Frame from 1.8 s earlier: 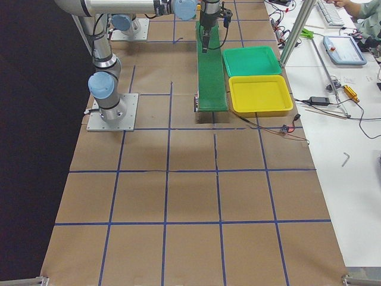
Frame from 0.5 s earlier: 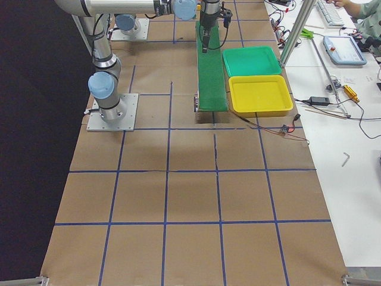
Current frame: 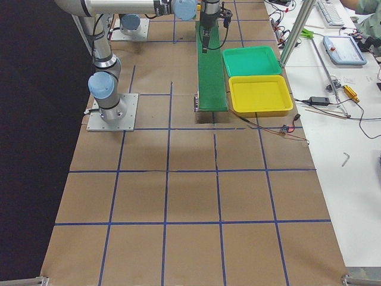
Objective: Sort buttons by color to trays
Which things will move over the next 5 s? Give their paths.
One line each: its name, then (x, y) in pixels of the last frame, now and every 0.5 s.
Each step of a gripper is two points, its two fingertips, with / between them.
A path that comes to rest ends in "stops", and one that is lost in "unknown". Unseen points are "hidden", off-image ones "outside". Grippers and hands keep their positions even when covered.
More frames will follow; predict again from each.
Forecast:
robot's left gripper: outside outside outside outside (201, 6)/(191, 6) (199, 12)/(189, 11) (197, 15)/(186, 14) (193, 15)/(188, 15) (196, 11)/(192, 11) (206, 9)/(202, 8) (208, 18)/(204, 18)

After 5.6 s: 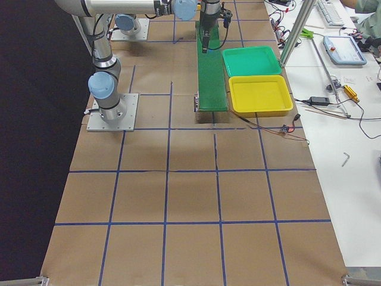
green push button: hidden hidden hidden hidden hidden (209, 51) (209, 56) (210, 61) (210, 66) (211, 72) (212, 77)
robot's left gripper: (211, 23)/(203, 22) (215, 10)/(203, 11) (217, 10)/(206, 10) (218, 15)/(207, 15) (216, 17)/(209, 17) (216, 14)/(211, 13) (215, 12)/(210, 11) (211, 20)/(206, 20) (210, 29)/(204, 28) (211, 28)/(202, 27) (213, 15)/(201, 16)
robot's right gripper: (206, 41)/(204, 53) (206, 41)/(204, 53) (205, 40)/(204, 52) (200, 40)/(206, 51) (190, 42)/(202, 51) (188, 49)/(205, 52) (195, 57)/(212, 58) (200, 61)/(215, 62) (201, 61)/(216, 62) (201, 66)/(215, 67) (205, 75)/(219, 75)

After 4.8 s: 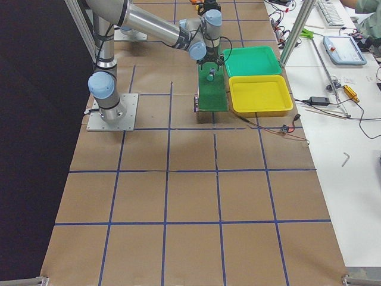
green push button: (211, 74) (213, 81) (215, 87) (220, 89) (237, 73) (246, 62) (244, 61) (239, 61) stops
yellow push button: hidden hidden hidden hidden hidden (210, 55) (210, 61) (210, 67) (211, 73) (211, 79) (212, 85)
orange cylinder: hidden hidden hidden (209, 5) (210, 5) (210, 3) (210, 1) hidden hidden (211, 21) (209, 25)
robot's left gripper: (213, 22)/(201, 21) (213, 8)/(201, 9) (212, 0)/(202, 3) (212, 2)/(204, 6) (212, 5)/(205, 9) (209, 6)/(205, 9) (210, 1)/(205, 3) (213, 3)/(207, 4) (215, 15)/(209, 16) (213, 25)/(207, 24) (212, 28)/(204, 27)
robot's right gripper: (202, 70)/(217, 71) (207, 78)/(220, 79) (210, 86)/(218, 86) (215, 90)/(221, 90) (232, 74)/(238, 73) (246, 60)/(251, 60) (242, 60)/(247, 59) (237, 54)/(252, 53) (224, 68)/(240, 68) (206, 81)/(221, 81) (206, 84)/(221, 84)

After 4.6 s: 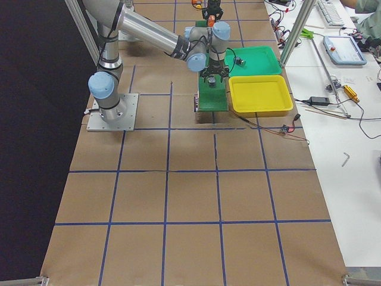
yellow push button: (211, 80) (213, 86) (214, 93) (217, 95) (234, 87) (242, 87) (246, 89) (249, 91) stops
orange cylinder: (211, 21) (209, 26) (207, 30) (207, 35) hidden hidden hidden hidden hidden (209, 67) (209, 72)
robot's left gripper: (213, 26)/(206, 26) (213, 28)/(203, 27) (217, 18)/(205, 19) (218, 12)/(206, 11) (218, 11)/(207, 8) (220, 10)/(210, 8) (219, 13)/(210, 11) (219, 15)/(211, 13) (218, 13)/(213, 12) (214, 9)/(209, 9) (213, 15)/(207, 15)
robot's right gripper: (205, 81)/(221, 82) (206, 85)/(221, 84) (209, 97)/(219, 97) (213, 102)/(220, 102) (230, 91)/(237, 90) (252, 89)/(259, 88) (249, 92)/(257, 91) (243, 81)/(259, 80) (226, 62)/(243, 63) (205, 55)/(222, 56) (203, 53)/(221, 54)

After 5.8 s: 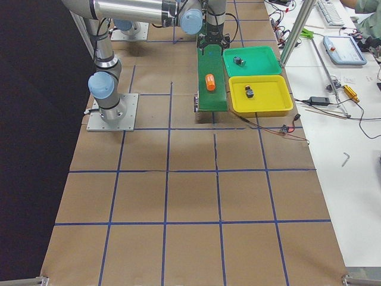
orange cylinder: (210, 82) (211, 89) (211, 95) (211, 102) (212, 116) (212, 130) (212, 133) stops
green push button: hidden hidden hidden hidden hidden (210, 53) (210, 56) (211, 61) (212, 66) (214, 71) (220, 71)
yellow push button: hidden hidden hidden hidden hidden hidden hidden (199, 7) (203, 8) (207, 10) (209, 11)
robot's left gripper: (210, 28)/(205, 28) (214, 23)/(203, 24) (215, 11)/(204, 12) (211, 6)/(200, 6) (206, 7)/(196, 6) (204, 6)/(194, 5) (202, 7)/(192, 6) (201, 8)/(195, 8) (202, 6)/(197, 6) (206, 8)/(201, 7) (210, 17)/(205, 17)
robot's right gripper: (203, 54)/(221, 55) (203, 55)/(220, 55) (201, 56)/(218, 57) (202, 57)/(219, 56) (203, 58)/(220, 58) (208, 59)/(224, 58) (208, 59)/(223, 58) (207, 61)/(221, 62) (203, 66)/(217, 67) (207, 72)/(215, 72) (214, 73)/(221, 73)

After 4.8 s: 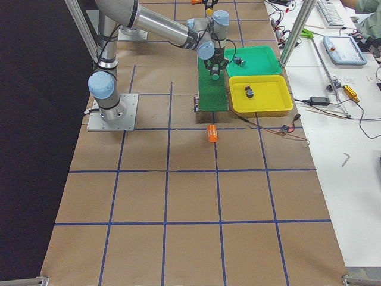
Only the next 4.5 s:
green push button: (215, 74) (225, 69) (232, 67) (238, 65) (240, 65) (238, 66) (236, 67) stops
yellow push button: (209, 11) hidden hidden hidden hidden hidden hidden (209, 50) hidden hidden
robot's left gripper: (209, 11)/(204, 11) (210, 22)/(205, 22) (210, 24)/(205, 24) (211, 23)/(202, 22) (212, 11)/(201, 12) (208, 0)/(198, 2) outside/(199, 1) outside/(197, 2) outside/(197, 3) (196, 2)/(195, 5)
robot's right gripper: (211, 74)/(218, 74) (220, 70)/(227, 70) (239, 68)/(247, 67) (240, 65)/(247, 65) (236, 61)/(247, 61) (231, 55)/(246, 55) (215, 53)/(231, 55) (201, 56)/(218, 59) (204, 62)/(219, 63) (208, 68)/(223, 67)

